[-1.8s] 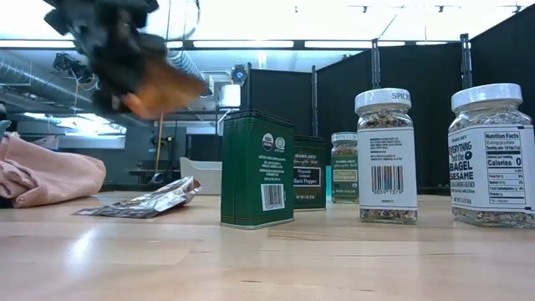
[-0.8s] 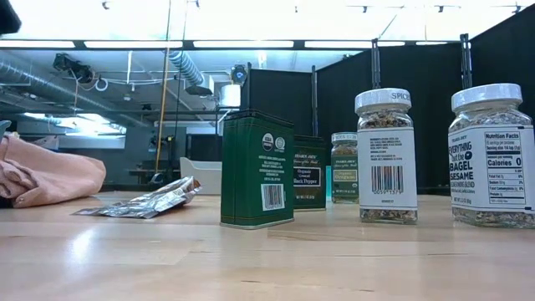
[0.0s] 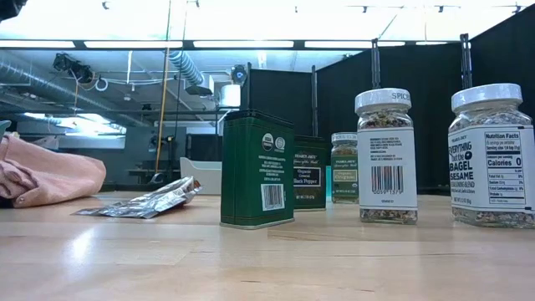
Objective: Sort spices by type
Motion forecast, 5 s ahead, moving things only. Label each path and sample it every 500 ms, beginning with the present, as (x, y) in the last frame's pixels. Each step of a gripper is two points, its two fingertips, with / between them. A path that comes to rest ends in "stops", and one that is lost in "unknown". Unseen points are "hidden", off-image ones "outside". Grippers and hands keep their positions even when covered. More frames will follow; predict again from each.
silver and orange foil packet: (149, 201) (149, 201) (149, 201) (149, 201) (149, 201) (149, 201) (149, 201) (149, 201) (147, 201) (148, 198) (154, 132)
robot's left gripper: outside outside outside outside outside outside (160, 81)/(142, 65) (205, 140)/(182, 137) (196, 188)/(170, 184) (174, 203)/(169, 202) (187, 152)/(186, 151)

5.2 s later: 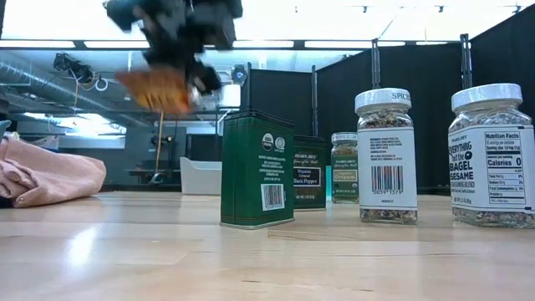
robot's left gripper: (181, 105)/(179, 104) (89, 5)/(87, 3) outside outside outside outside outside outside outside stops
robot's right gripper: outside outside (526, 44)/(530, 51) (515, 48)/(520, 54) (516, 48)/(521, 54) (516, 49)/(520, 53) (516, 48)/(520, 53) (516, 48)/(518, 53) (513, 50)/(513, 53) (517, 69)/(517, 68) (517, 69)/(517, 68)

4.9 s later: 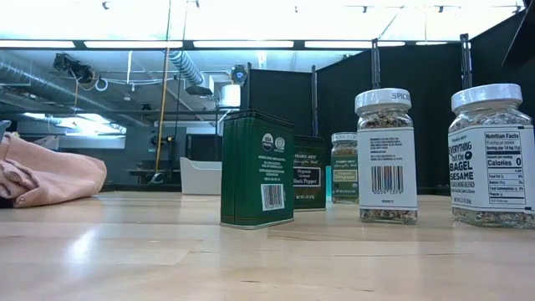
robot's right gripper: (517, 69)/(517, 68) (516, 69)/(516, 68) (515, 68)/(515, 67) (502, 67)/(505, 66) (502, 67)/(505, 66) (500, 70)/(504, 67) (501, 71)/(504, 67) (501, 71)/(504, 67) (495, 73)/(501, 68) (491, 74)/(498, 69) (488, 74)/(496, 69)

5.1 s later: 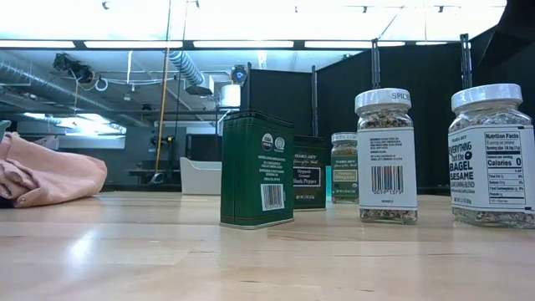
robot's right gripper: (488, 74)/(496, 69) (488, 75)/(497, 70) (487, 75)/(496, 70) (478, 72)/(488, 68) (479, 72)/(487, 68) (477, 73)/(486, 68) (474, 71)/(483, 67) stops

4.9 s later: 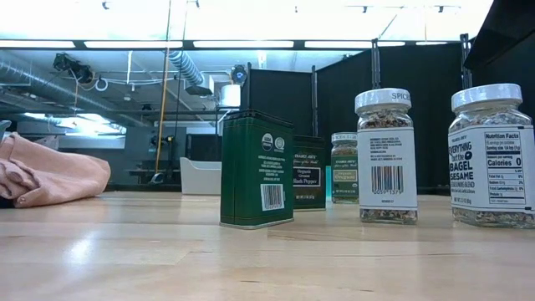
robot's right gripper: (473, 71)/(482, 68) (471, 70)/(481, 68) (463, 69)/(474, 66) (463, 69)/(474, 66) (463, 69)/(474, 66) (464, 87)/(476, 82) (469, 96)/(479, 89) (464, 98)/(475, 90) stops

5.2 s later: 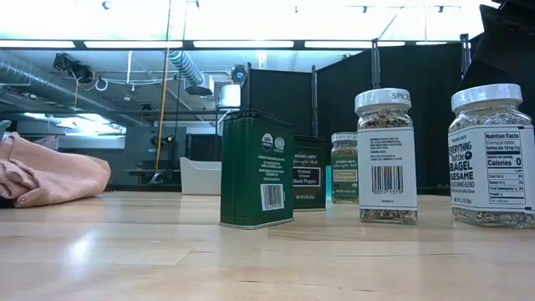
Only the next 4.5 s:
robot's right gripper: (466, 98)/(475, 90) (465, 99)/(474, 90) (465, 98)/(474, 90) (468, 99)/(477, 90) (468, 99)/(477, 89) (469, 99)/(477, 89) (455, 93)/(464, 83) (385, 67)/(403, 59) outside outside

